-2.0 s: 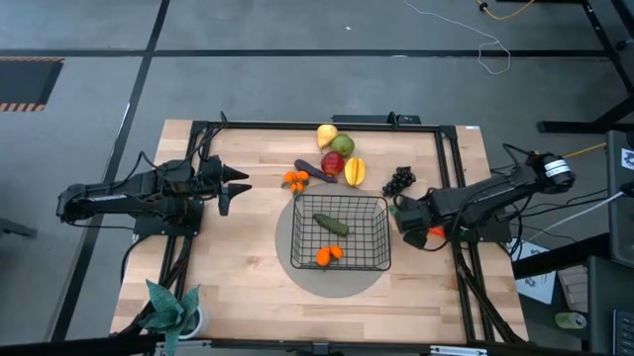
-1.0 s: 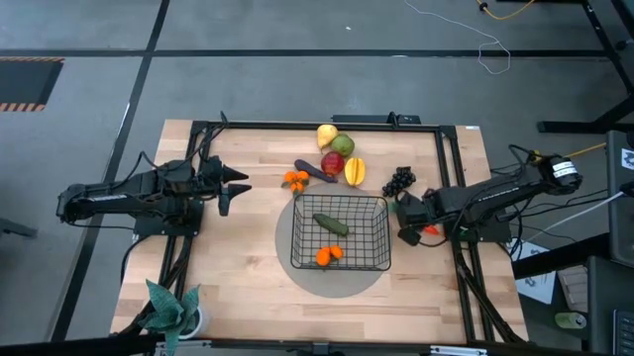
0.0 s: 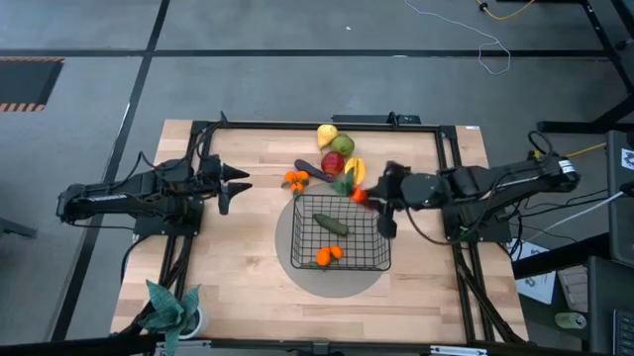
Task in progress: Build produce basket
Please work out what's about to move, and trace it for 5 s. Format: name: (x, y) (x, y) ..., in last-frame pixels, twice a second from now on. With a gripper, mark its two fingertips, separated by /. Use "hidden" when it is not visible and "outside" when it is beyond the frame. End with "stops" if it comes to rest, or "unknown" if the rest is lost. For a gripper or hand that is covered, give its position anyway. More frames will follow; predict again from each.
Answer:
orange carrot: (362, 197) (341, 226) (338, 231) (336, 236) stops
black grape bunch: (399, 181) (399, 181) (399, 181) (399, 181) (399, 181) (399, 181) (397, 179) (391, 171) (385, 163) (352, 195) (355, 217)
robot's right gripper: (357, 203)/(358, 198) (347, 225)/(349, 212) (358, 203)/(363, 188) (394, 174)/(405, 163) (405, 171)/(417, 163) (397, 181)/(409, 176) (395, 180)/(407, 177) (396, 176)/(397, 175) (384, 162)/(384, 162) (351, 191)/(351, 191) (352, 209)/(352, 201)

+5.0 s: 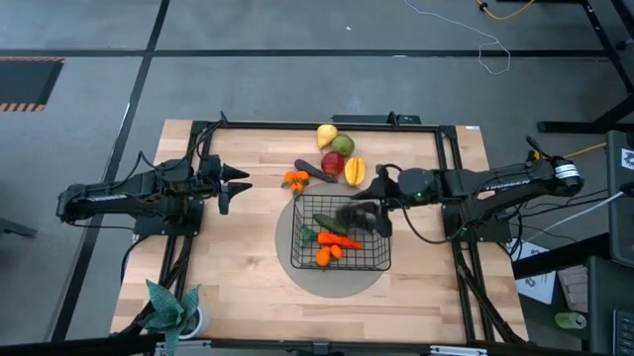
yellow starfruit: (355, 171) (355, 171) (355, 171) (355, 171) (355, 171) (353, 170) (340, 169) (326, 191) (316, 214) (312, 222) (312, 222)
robot's right gripper: (352, 209)/(352, 201) (352, 192)/(354, 182) (358, 158)/(364, 151) (352, 158)/(359, 154) (353, 169)/(360, 165) (355, 168)/(357, 166) (351, 157)/(351, 157) (333, 195)/(333, 194) (333, 207)/(333, 196) (355, 201)/(356, 191) (391, 202)/(396, 192)

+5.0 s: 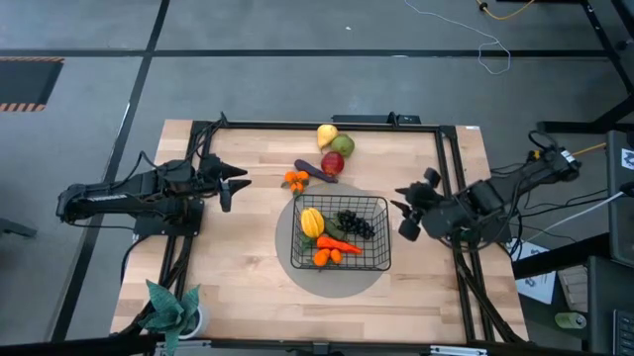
tangerine cluster with leaves: (296, 181) (296, 181) (296, 181) (295, 180) (293, 176) (294, 172) (294, 169) (293, 164) (292, 157) (300, 171) (309, 190)
robot's left gripper: (248, 172)/(252, 181) (272, 170)/(275, 177) (286, 170)/(289, 179) (293, 174)/(296, 183) (291, 175)/(295, 184) (291, 163)/(295, 172) (293, 159)/(297, 167) (294, 162)/(298, 168) (292, 153)/(292, 153) (315, 188)/(315, 190) (318, 203)/(318, 205)

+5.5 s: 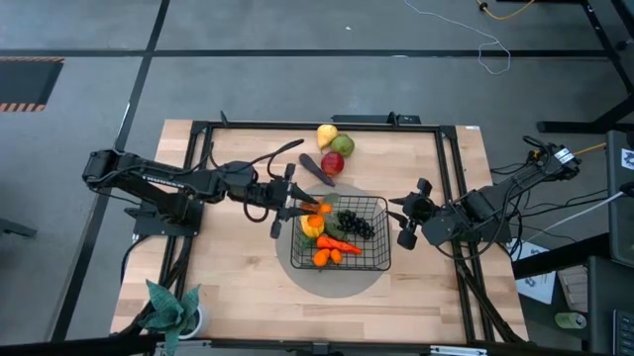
tangerine cluster with leaves: (318, 210) (328, 229) stops
green pear: (343, 145) (343, 145) (343, 145) (343, 145) (343, 145) (343, 145) (343, 145) (343, 145) (343, 145) (348, 141) (358, 133)
robot's left gripper: (318, 203)/(317, 211) (319, 199)/(317, 208) (317, 179)/(318, 187) (307, 145)/(309, 150) (315, 145)/(318, 149) (312, 151)/(312, 157) (312, 152)/(312, 158) (309, 149)/(309, 160) (305, 155)/(305, 166) (310, 160)/(307, 169) (304, 163)/(302, 171)

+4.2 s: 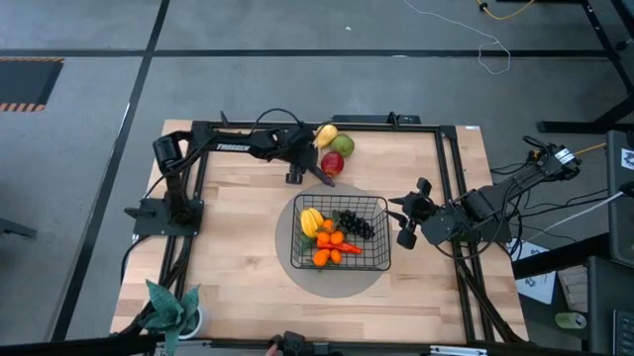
purple eggplant: (315, 169) (314, 169) (310, 170) (297, 175) (292, 178) (292, 178) (292, 178) (293, 176) (299, 169) (305, 161) (318, 184)
red pomegranate: (333, 163) (340, 160) (346, 157) stops
green pear: (343, 145) (352, 138) (359, 133) (356, 138) stops
robot's left gripper: (311, 155)/(309, 166) (312, 160)/(309, 170) (297, 168)/(297, 170) (298, 159)/(298, 160) (284, 163)/(284, 164) (279, 165)/(280, 166) (277, 172)/(278, 182) (289, 173)/(289, 186) (290, 178)/(291, 190) (283, 146)/(285, 151) (319, 190)/(319, 199)

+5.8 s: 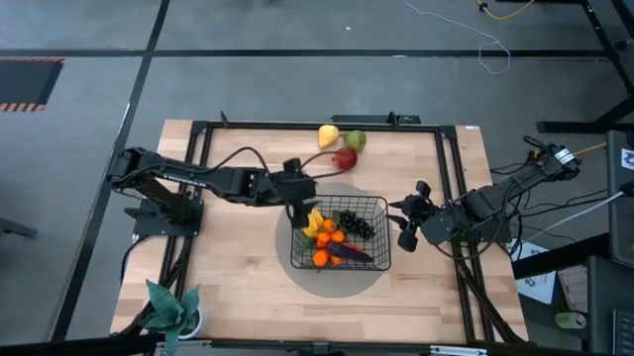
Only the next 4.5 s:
red pomegranate: (346, 158) (346, 158) (346, 158) (346, 158) (346, 158) (347, 159) (350, 160) (359, 165) (359, 170) (355, 171)
robot's left gripper: (320, 185)/(322, 200) (312, 174)/(315, 189) (298, 176)/(301, 191) (290, 169)/(295, 184) (264, 151)/(271, 166) (254, 153)/(261, 167) (241, 151)/(250, 163) stops
robot's right gripper: (386, 216)/(389, 206) (382, 214)/(385, 205) (374, 166)/(380, 159) (345, 155)/(349, 148) (330, 161)/(333, 154) (330, 161)/(332, 153) (333, 162)/(335, 154) (341, 164)/(342, 157) (347, 161)/(347, 161) (337, 161)/(337, 161)

